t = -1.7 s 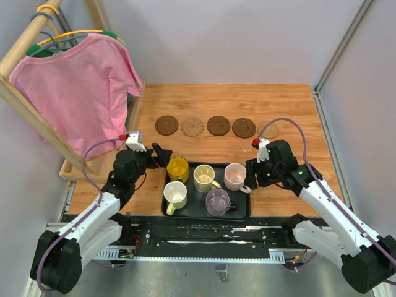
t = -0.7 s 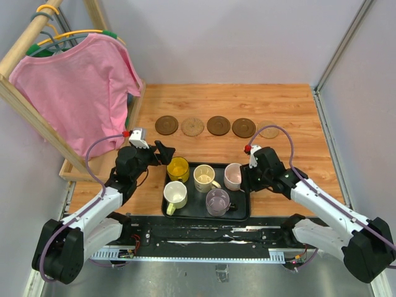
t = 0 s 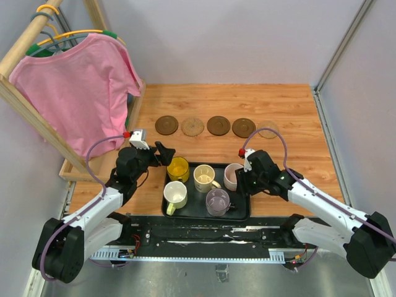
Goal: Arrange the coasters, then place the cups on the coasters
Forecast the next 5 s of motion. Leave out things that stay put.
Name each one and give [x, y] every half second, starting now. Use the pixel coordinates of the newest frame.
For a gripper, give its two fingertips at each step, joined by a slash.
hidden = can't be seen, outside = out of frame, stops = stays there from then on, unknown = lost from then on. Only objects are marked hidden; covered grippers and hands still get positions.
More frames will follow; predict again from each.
pink mug: [235, 177] [235, 177] [235, 177] [234, 176] [234, 174] [237, 166] [249, 139] [266, 122] [272, 120] stops
robot's right gripper: [237, 191]/[245, 188] [238, 192]/[245, 189] [237, 192]/[244, 189] [240, 190]/[242, 189] [241, 191]/[243, 190] [241, 182]/[244, 180] [249, 149]/[252, 149] [271, 136]/[274, 136] stops

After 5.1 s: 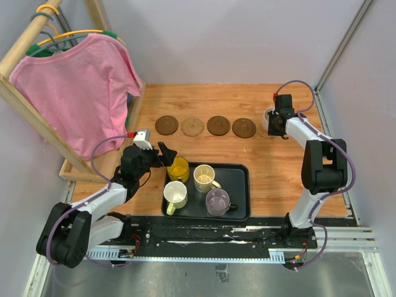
purple mug with black handle: [218, 202] [218, 202] [218, 202] [218, 202] [218, 202] [218, 202] [218, 202] [218, 202] [218, 202] [210, 204] [207, 203]
robot's right gripper: [271, 134]/[274, 134] [270, 134]/[273, 134] [270, 135]/[273, 135] [265, 136]/[278, 137] [269, 138]/[284, 140] [243, 161]/[256, 157] [228, 178]/[236, 173] [223, 183]/[228, 179] [221, 187]/[226, 183] [214, 192]/[219, 187] [213, 189]/[218, 184]

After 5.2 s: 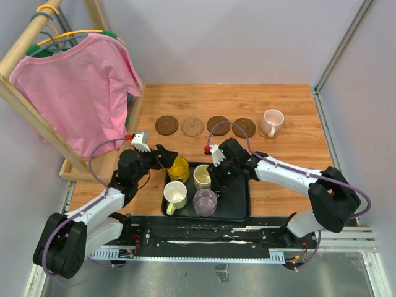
cream mug: [205, 178] [206, 174] [208, 173] [219, 160] [236, 133] [243, 120] [246, 116] [247, 117] [246, 117] stops
robot's right gripper: [212, 189]/[217, 184] [212, 185]/[214, 183] [216, 183]/[217, 181] [224, 169]/[227, 167] [239, 141]/[242, 140] [244, 125]/[246, 125] [245, 124]/[248, 124] [246, 124]/[248, 124] [244, 125]/[247, 126] [245, 127]/[247, 127] [244, 129]/[247, 129]

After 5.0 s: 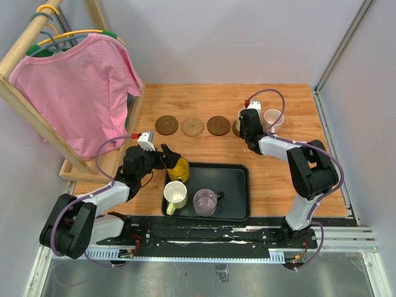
robot's right gripper: [244, 129]/[247, 129] [240, 128]/[252, 129] [239, 127]/[250, 128] [235, 134]/[247, 132] [224, 170]/[232, 159] [219, 204]/[224, 187] [219, 209]/[223, 192] [215, 206]/[219, 190] [215, 205]/[217, 195] [215, 210]/[216, 202] [211, 216]/[215, 201]

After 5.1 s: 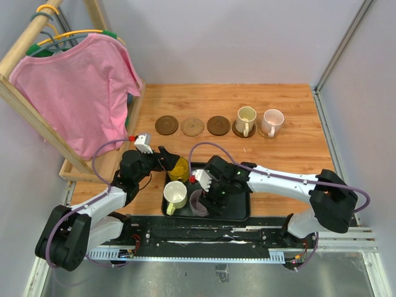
purple mug with black handle: [202, 202] [202, 199] [203, 196] [206, 191] [210, 166] [212, 135] [215, 126] [218, 119] stops
robot's right gripper: [211, 216]/[214, 203] [211, 212]/[213, 204] [211, 206]/[212, 203] [221, 200]/[222, 197] [222, 179]/[224, 177] [216, 149]/[219, 149] [221, 131]/[223, 131] [220, 131]/[223, 131] [218, 132]/[221, 131] [220, 134]/[223, 134] [217, 135]/[223, 134]

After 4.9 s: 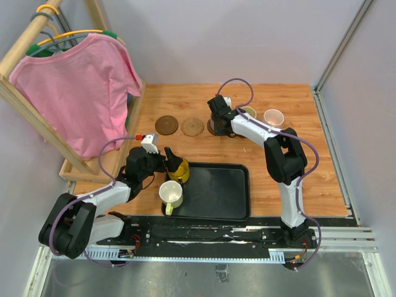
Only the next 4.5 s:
yellow glass mug: [179, 170] [179, 170] [179, 170] [179, 170] [179, 170] [189, 173] [194, 172] stops
robot's left gripper: [166, 157]/[182, 159] [166, 158]/[182, 159] [166, 156]/[182, 158] [164, 156]/[180, 158] [169, 163]/[177, 164] [182, 163]/[187, 164] [196, 155]/[202, 158] [188, 142]/[201, 151] [179, 161]/[194, 170] [180, 171]/[194, 181]
robot's right gripper: [220, 134]/[222, 134] [216, 135]/[223, 134] [214, 136]/[229, 136] [213, 140]/[230, 138] [218, 148]/[235, 146] [222, 152]/[240, 149] [223, 152]/[240, 149] [226, 154]/[243, 151] [230, 152]/[249, 149] [231, 152]/[250, 149]

